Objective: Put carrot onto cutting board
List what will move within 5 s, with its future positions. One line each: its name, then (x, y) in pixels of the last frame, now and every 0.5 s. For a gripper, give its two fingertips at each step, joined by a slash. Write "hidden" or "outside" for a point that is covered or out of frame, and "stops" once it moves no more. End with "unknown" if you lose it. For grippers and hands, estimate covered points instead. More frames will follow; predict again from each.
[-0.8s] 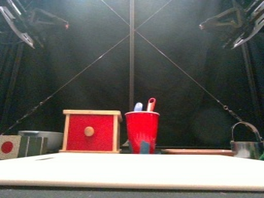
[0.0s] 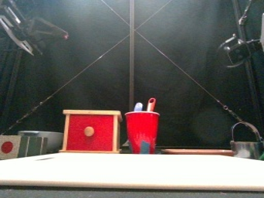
orange toy carrot with green top: (262, 157) (262, 157) (262, 157) (262, 157) (262, 157) (259, 149) (229, 144) (184, 143) (158, 144) (159, 146) (159, 148)
left gripper: (67, 35)/(66, 38) (67, 37)/(66, 41) (67, 40)/(65, 43) stops

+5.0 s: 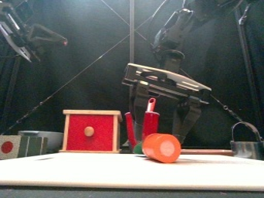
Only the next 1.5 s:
right gripper: (138, 143)/(176, 146) (138, 118)/(166, 126) (137, 93)/(157, 106) (137, 79)/(151, 94)

